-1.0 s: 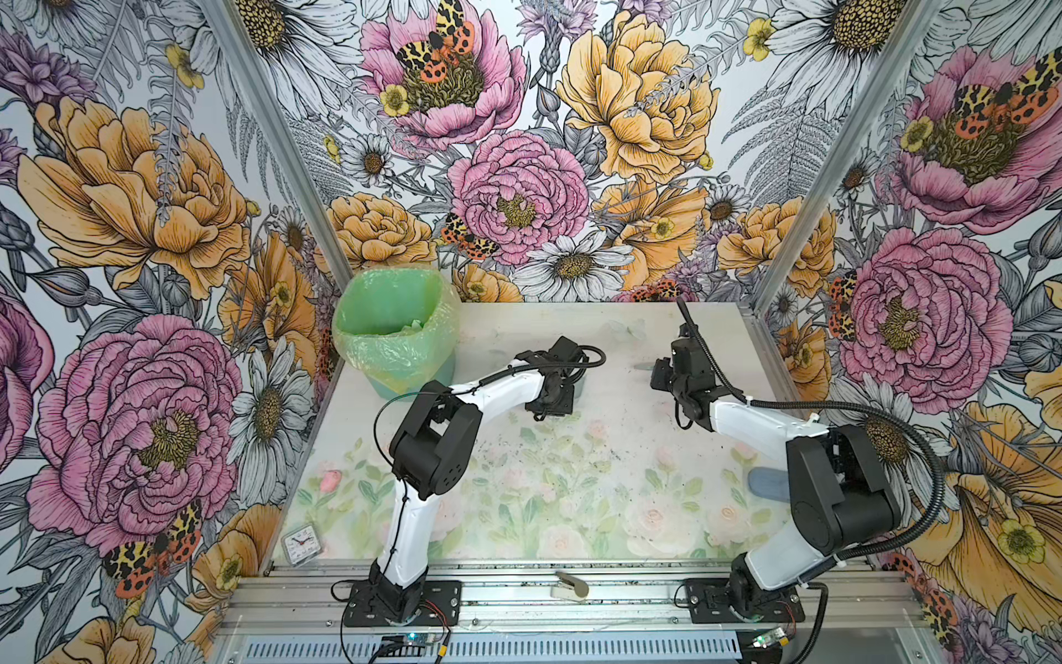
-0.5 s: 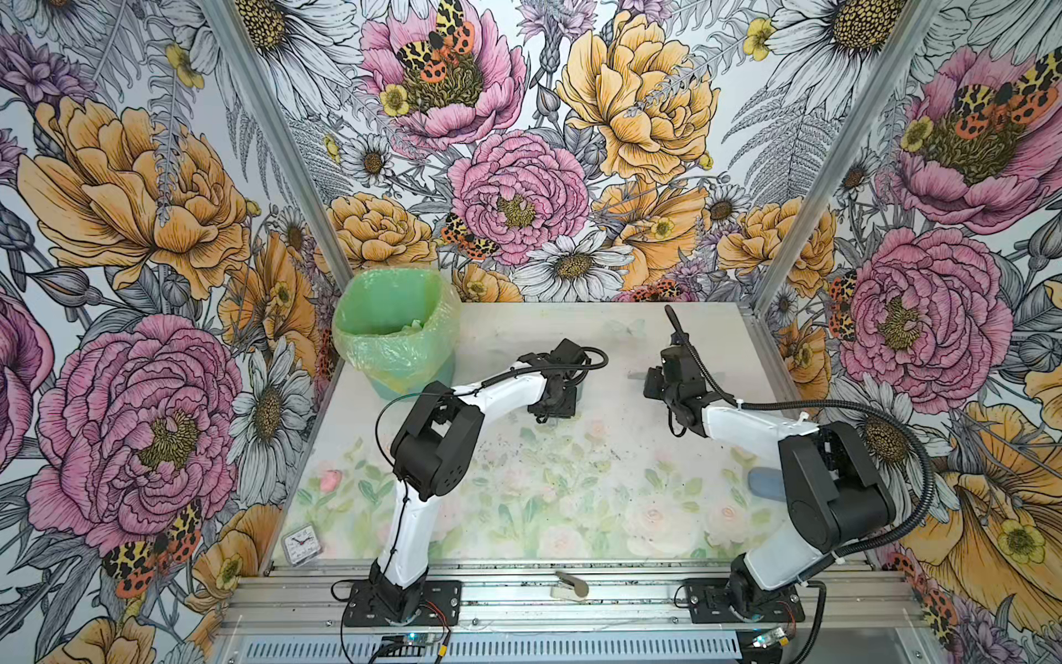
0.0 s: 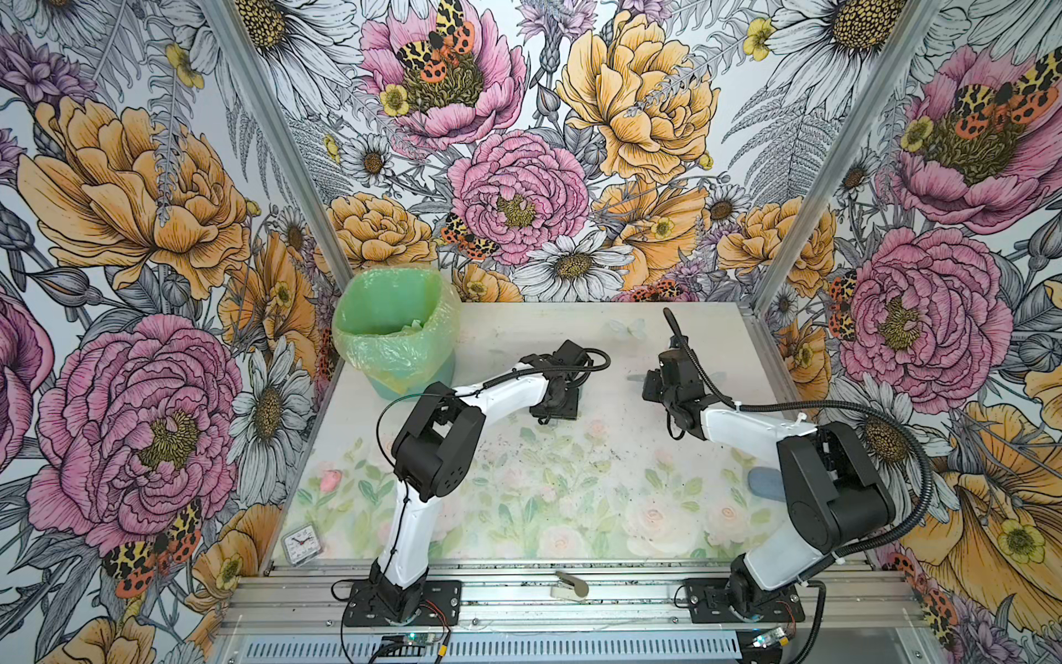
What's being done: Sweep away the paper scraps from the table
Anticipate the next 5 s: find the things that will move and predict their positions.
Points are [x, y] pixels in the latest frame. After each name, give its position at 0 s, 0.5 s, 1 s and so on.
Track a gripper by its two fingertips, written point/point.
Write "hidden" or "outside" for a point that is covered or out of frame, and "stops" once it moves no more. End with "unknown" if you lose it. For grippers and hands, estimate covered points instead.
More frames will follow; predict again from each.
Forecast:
robot's left gripper: [550, 411]/[571, 413] [547, 408]/[576, 410] [541, 400]/[581, 403] [547, 375]/[591, 389] [500, 371]/[547, 386] [374, 390]/[431, 387] [388, 396]/[439, 393] [367, 403]/[415, 394] [361, 415]/[406, 403] [371, 406]/[414, 397] [382, 394]/[423, 387]
robot's right gripper: [655, 376]/[662, 378] [654, 380]/[663, 382] [652, 385]/[666, 388] [657, 373]/[675, 376] [667, 364]/[688, 367] [687, 359]/[710, 362] [687, 363]/[709, 365] [695, 369]/[717, 371] [706, 375]/[729, 378] [710, 388]/[732, 392] [710, 386]/[733, 390]

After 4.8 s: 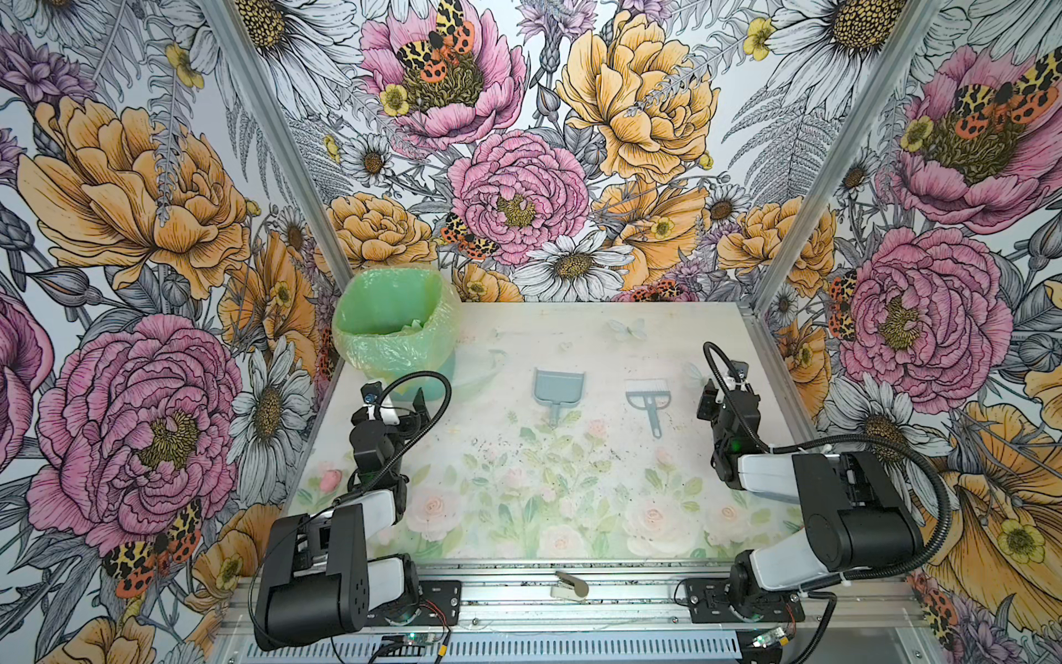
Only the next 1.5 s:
robot's left gripper: [378, 399]/[420, 392] [391, 401]/[430, 394] [403, 381]/[443, 377] [403, 383]/[443, 379]

